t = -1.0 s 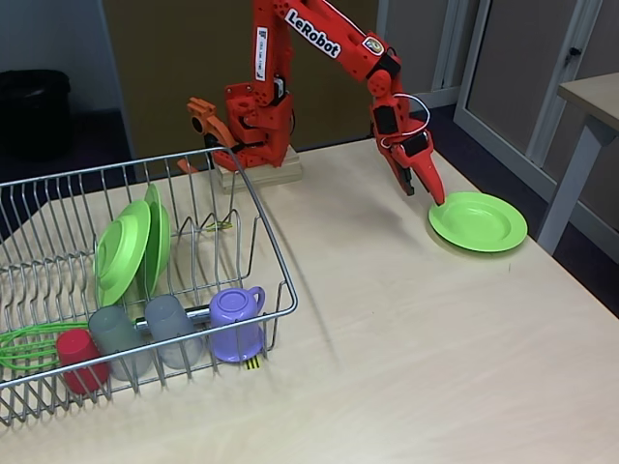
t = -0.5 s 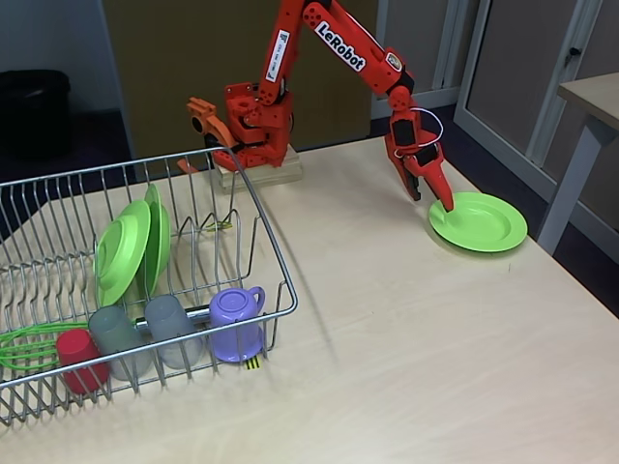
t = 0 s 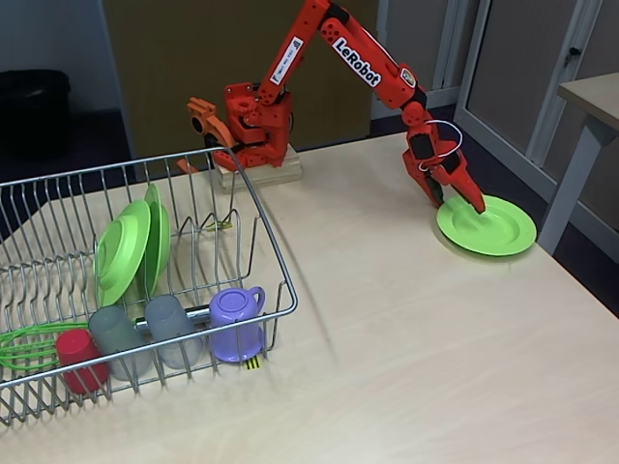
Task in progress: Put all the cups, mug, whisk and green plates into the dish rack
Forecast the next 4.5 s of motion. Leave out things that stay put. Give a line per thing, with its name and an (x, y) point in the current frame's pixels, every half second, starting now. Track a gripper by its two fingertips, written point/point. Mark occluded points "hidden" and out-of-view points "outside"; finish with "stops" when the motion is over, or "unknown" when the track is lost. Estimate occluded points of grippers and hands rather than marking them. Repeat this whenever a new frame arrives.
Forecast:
green plastic plate: (486, 225) (493, 235) (465, 246) (441, 228) (364, 193) (251, 158) (212, 188) (200, 208) (189, 221) (179, 235)
gripper: (437, 217)/(467, 224) (441, 240)/(443, 241) (442, 217)/(442, 218) (440, 190)/(440, 190) (409, 138)/(409, 138) (262, 94)/(262, 94) (221, 146)/(221, 146) (189, 172)/(189, 172) (200, 169)/(184, 168) (313, 156)/(313, 156)

